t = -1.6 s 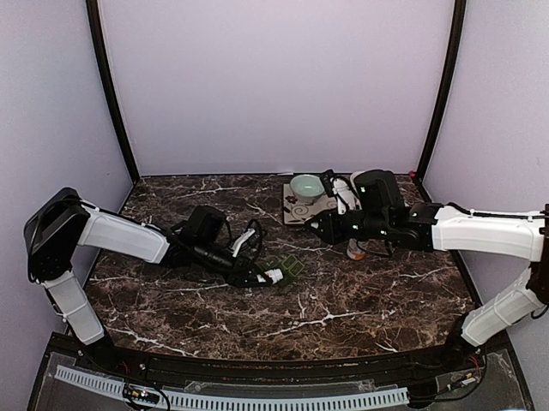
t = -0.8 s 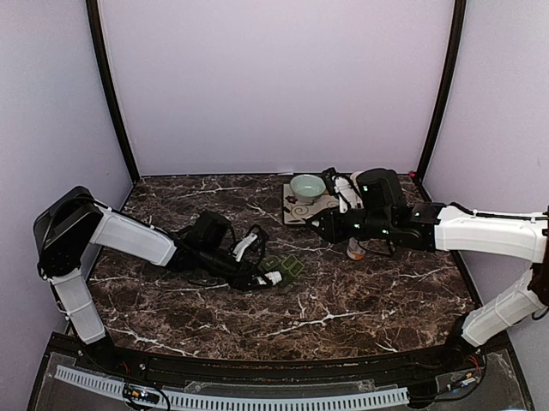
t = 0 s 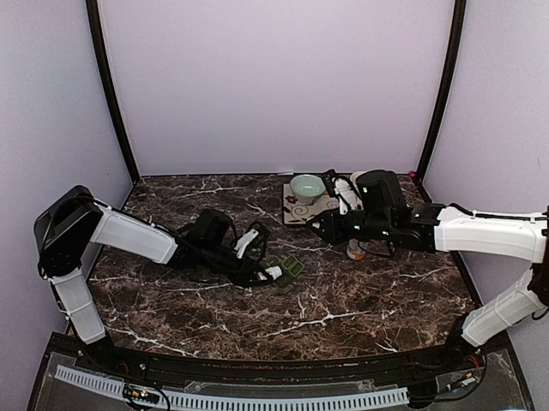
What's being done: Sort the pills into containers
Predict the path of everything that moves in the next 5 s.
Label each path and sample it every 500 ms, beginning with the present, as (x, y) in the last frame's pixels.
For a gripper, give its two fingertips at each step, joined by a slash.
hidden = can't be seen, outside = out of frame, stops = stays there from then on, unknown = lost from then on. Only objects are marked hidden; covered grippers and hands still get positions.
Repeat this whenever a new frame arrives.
small white pill bottle: (269, 274) (270, 275) (271, 276) (272, 277) (272, 278) (272, 278) (270, 271) (264, 257) (238, 219) (218, 213) (230, 217)
white bottle cap: (315, 225) (315, 225) (315, 225) (315, 225) (315, 225) (315, 225) (314, 224) (313, 220) (297, 205) (281, 189) (262, 205)
robot's left gripper: (266, 276)/(271, 281) (265, 278)/(270, 282) (266, 277)/(271, 281) (267, 280)/(272, 284) (267, 279)/(272, 284) (266, 280)/(271, 285) (268, 278)/(273, 282) (264, 262)/(268, 268) (238, 222)/(240, 230) (222, 214)/(221, 226) (234, 220)/(233, 231)
robot's right gripper: (309, 223)/(317, 221) (309, 224)/(317, 221) (309, 224)/(317, 221) (309, 224)/(317, 221) (309, 224)/(317, 221) (309, 224)/(317, 221) (309, 224)/(317, 222) (308, 221)/(316, 219) (294, 207)/(300, 204) (279, 190)/(285, 188) (259, 209)/(265, 206)

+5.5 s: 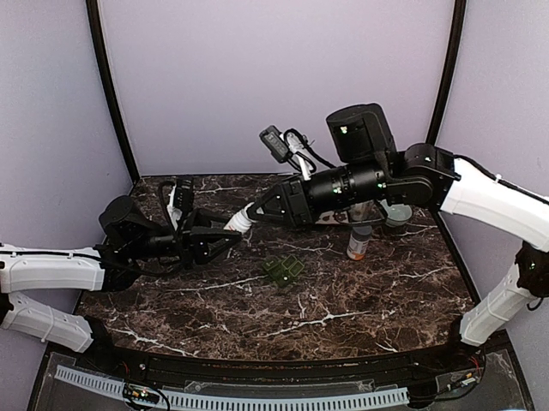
small white pill bottle: (238, 223) (240, 228) (241, 229) (242, 229) (243, 229) (248, 234) (254, 232) (259, 229) (260, 224) (261, 216) (268, 214)
white bottle cap: (250, 212) (249, 216) (249, 217) (250, 221) (251, 222) (255, 228) (261, 226) (268, 224) (270, 219) (270, 210) (276, 209)
robot's left gripper: (241, 224)/(240, 235) (244, 228)/(242, 239) (245, 230)/(243, 241) (245, 230)/(243, 241) (247, 231)/(244, 242) (252, 235)/(248, 246) (256, 233)/(255, 243) (261, 228)/(266, 241) (255, 217)/(263, 231) (258, 215)/(266, 229) (263, 210)/(268, 223)
robot's right gripper: (249, 214)/(255, 210) (246, 218)/(253, 214) (246, 219)/(253, 214) (249, 222)/(256, 217) (249, 224)/(256, 219) (254, 230)/(260, 225) (258, 228)/(265, 226) (265, 223)/(274, 226) (261, 211)/(270, 218) (281, 199)/(298, 206) (306, 200)/(321, 195)

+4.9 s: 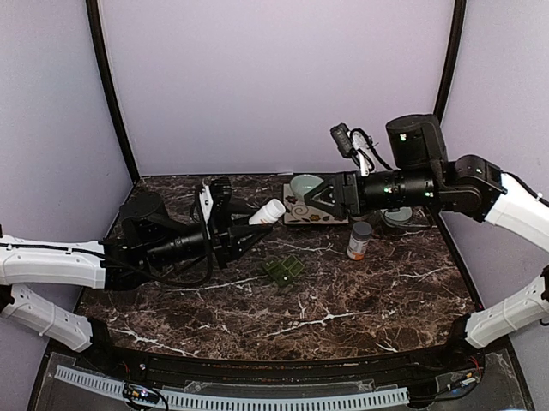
small white pill bottle: (267, 214) (276, 218) (275, 225) (273, 229) (271, 229) (266, 222) (263, 213) (265, 207) (269, 198) (275, 201) (281, 216)
white bottle cap: (275, 208) (284, 213) (282, 221) (281, 225) (279, 224) (274, 217) (271, 208) (273, 201) (277, 192) (283, 196) (289, 211)
robot's left gripper: (263, 211)/(270, 225) (274, 218)/(273, 228) (275, 231)/(271, 238) (274, 233)/(270, 240) (273, 234)/(268, 241) (264, 221)/(262, 230) (265, 218)/(271, 231) (262, 205)/(270, 218) (263, 197)/(269, 210) (276, 202)/(277, 213) (281, 217)/(281, 227)
robot's right gripper: (305, 199)/(320, 196) (297, 211)/(307, 199) (282, 222)/(290, 208) (275, 228)/(282, 216) (275, 223)/(279, 218) (265, 210)/(271, 208) (262, 205)/(263, 205) (266, 183)/(283, 189) (284, 186)/(300, 187) (283, 204)/(298, 201) (281, 205)/(294, 201)

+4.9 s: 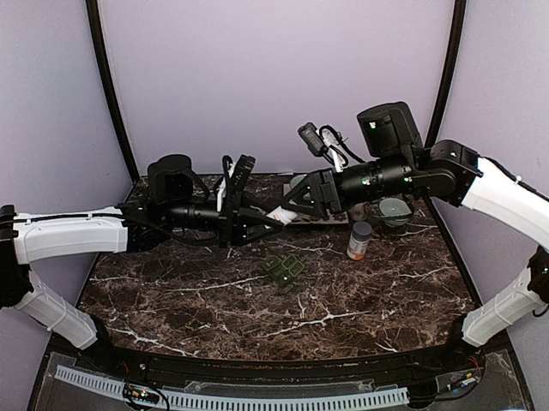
small white pill bottle: (281, 216) (281, 216) (281, 216) (280, 216) (281, 217) (281, 224) (281, 227) (290, 223) (334, 222) (393, 223) (394, 239)
white bottle cap: (289, 211) (289, 211) (288, 211) (287, 211) (289, 212) (289, 218) (289, 221) (299, 217) (341, 215) (396, 216) (395, 231)
robot's left gripper: (281, 216)/(281, 227) (281, 218)/(280, 228) (281, 217)/(280, 227) (281, 216)/(280, 226) (280, 216)/(280, 226) (282, 224)/(286, 236) (276, 221)/(283, 236) (266, 194)/(284, 224) (248, 186)/(271, 211) (250, 197)/(273, 219) (251, 200)/(272, 221)
robot's right gripper: (281, 204)/(295, 200) (281, 205)/(293, 201) (281, 207)/(294, 203) (282, 211)/(293, 208) (282, 211)/(289, 210) (283, 220)/(291, 221) (279, 219)/(288, 221) (283, 221)/(293, 222) (348, 200)/(359, 200) (402, 213)/(412, 213) (388, 233)/(397, 233)

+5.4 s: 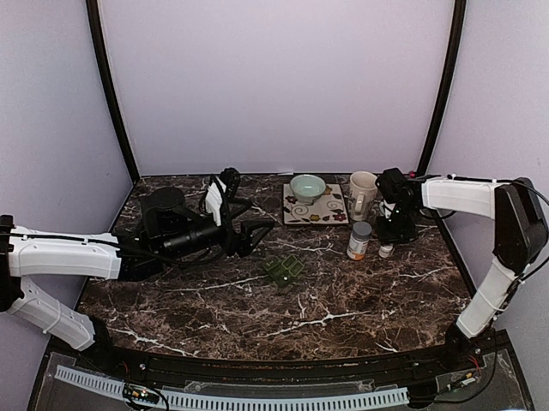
robot's right gripper: (384, 242)/(393, 241) (382, 245)/(395, 244) (382, 239)/(400, 238) (373, 215)/(391, 215) (357, 221)/(378, 219) (353, 225)/(374, 223) (350, 226)/(371, 224) (349, 226)/(372, 224) (349, 226)/(372, 224) (349, 230)/(371, 227) (352, 230)/(367, 228)

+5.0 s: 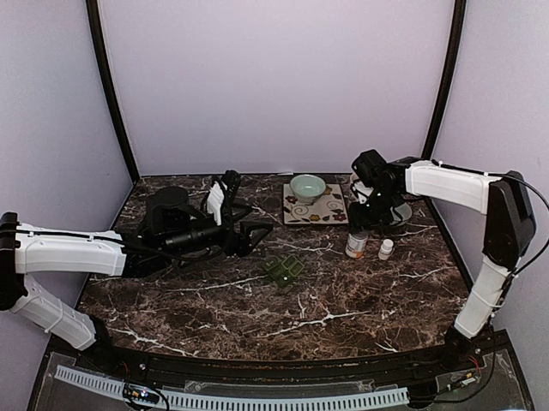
orange pill bottle with grey cap: (357, 240) (346, 232) (317, 210) (294, 203) (282, 199) (276, 199) (271, 200) (269, 204) (267, 207) (267, 206) (268, 203)
robot's left gripper: (252, 209)/(272, 226) (250, 211)/(269, 226) (257, 214)/(264, 218) (268, 212)/(266, 214) (271, 213)/(264, 214) (272, 214)/(260, 214) (270, 212)/(261, 212) (269, 215)/(260, 214) (266, 221)/(254, 219) (262, 222)/(249, 219) (265, 214)/(251, 213)
robot's right gripper: (351, 230)/(367, 228) (344, 223)/(360, 221) (321, 197)/(335, 197) (302, 188)/(314, 190) (296, 188)/(306, 192) (289, 185)/(299, 190) (283, 186)/(293, 191) (282, 189)/(291, 192) (283, 208)/(289, 198) (280, 212)/(286, 197) (281, 227)/(291, 208)

